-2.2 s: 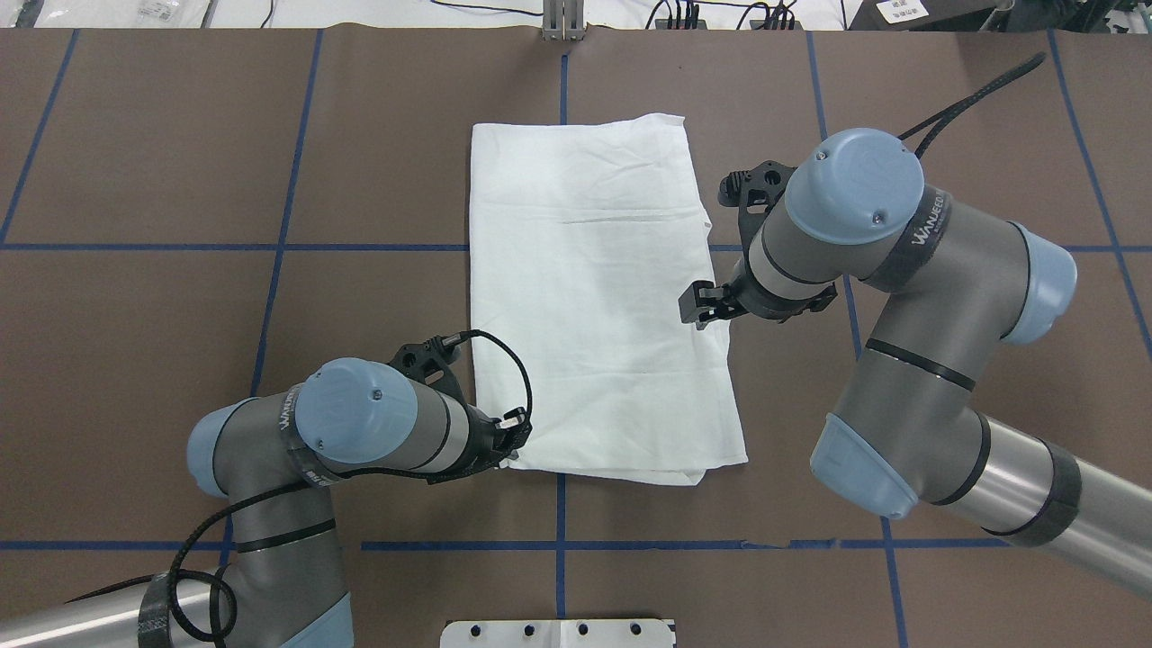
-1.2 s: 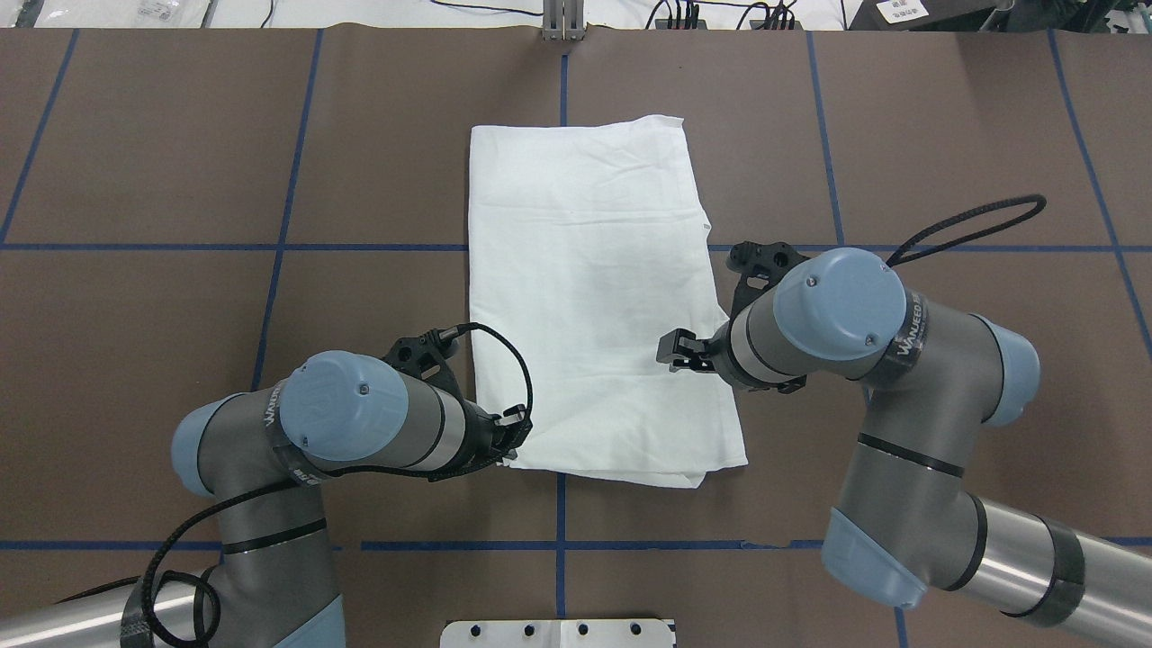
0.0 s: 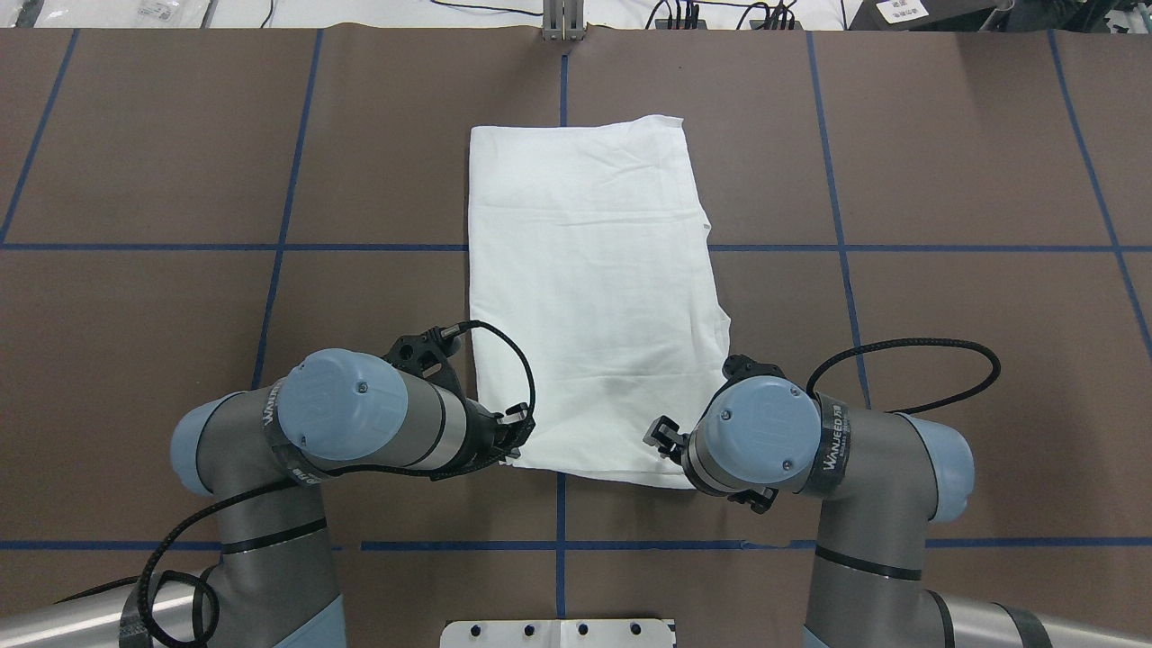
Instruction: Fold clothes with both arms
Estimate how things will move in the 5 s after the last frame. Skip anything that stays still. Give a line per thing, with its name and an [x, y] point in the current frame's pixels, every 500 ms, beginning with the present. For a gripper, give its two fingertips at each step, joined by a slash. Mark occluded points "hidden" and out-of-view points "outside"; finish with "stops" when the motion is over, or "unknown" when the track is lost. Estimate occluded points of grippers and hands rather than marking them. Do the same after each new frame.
white cloth garment: [596, 302] [596, 302] [596, 302] [596, 302] [596, 302] [596, 302] [596, 302] [596, 304] [593, 306] [576, 356] [555, 420]
robot's left gripper: [510, 451]/[513, 449] [511, 451]/[514, 449] [510, 451]/[514, 449] [510, 451]/[514, 449] [509, 449]/[513, 447] [509, 449]/[513, 447] [510, 449]/[514, 447] [510, 449]/[514, 447] [510, 450]/[513, 448] [498, 478]/[502, 476] [481, 583]/[486, 581]
robot's right gripper: [669, 452]/[731, 490] [663, 456]/[724, 493] [665, 453]/[726, 490] [666, 452]/[723, 487] [667, 458]/[705, 481] [670, 460]/[703, 480] [671, 460]/[702, 479] [681, 466]/[684, 468] [669, 461]/[672, 463] [653, 471]/[656, 473] [638, 541]/[642, 544]

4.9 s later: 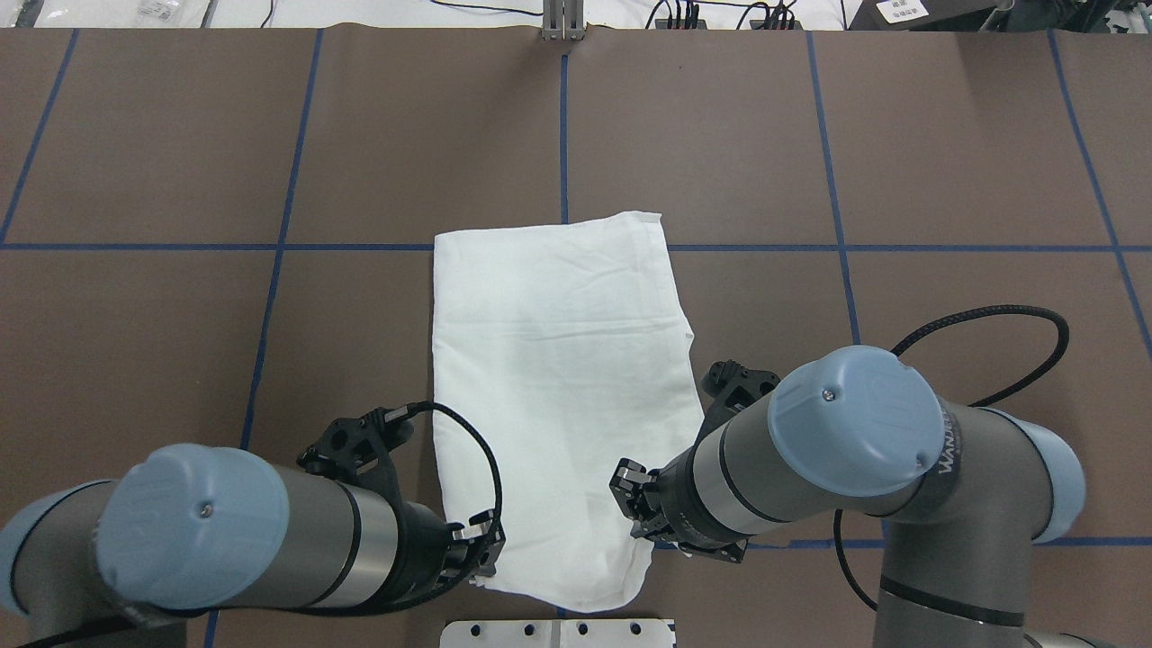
white cloth garment: [560, 407] [535, 462] [537, 422] [538, 410] [536, 397] [531, 382] [530, 372] stops
robot's left gripper: [485, 563]/[490, 560] [447, 630]/[452, 627] [447, 497]/[452, 495] [443, 394]/[447, 392] [451, 350]/[455, 348] [446, 321]/[450, 319] [440, 301]/[445, 298] [403, 276]/[458, 243] [360, 256]/[424, 225] [206, 175]/[279, 165] outside/[19, 114]
robot's right gripper: [639, 527]/[643, 530] [637, 559]/[641, 562] [614, 472]/[618, 475] [612, 411]/[616, 413] [590, 360]/[593, 362] [594, 338]/[597, 340] [594, 321]/[600, 325] [590, 266]/[639, 304] [594, 257]/[656, 294] [695, 201]/[763, 219] [954, 136]/[1025, 133]

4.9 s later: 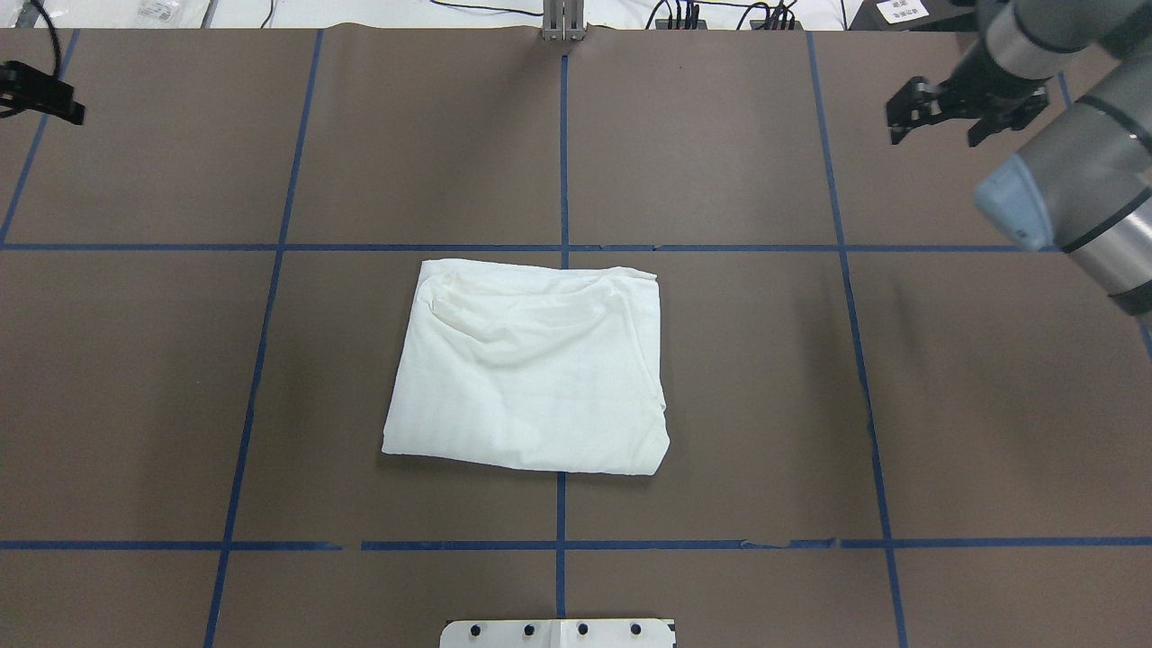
robot's left gripper: outside/[63, 116] outside outside outside outside outside outside outside stops
robot's right gripper: [906, 138]/[978, 139] [1140, 178]/outside outside outside outside outside outside outside outside outside outside

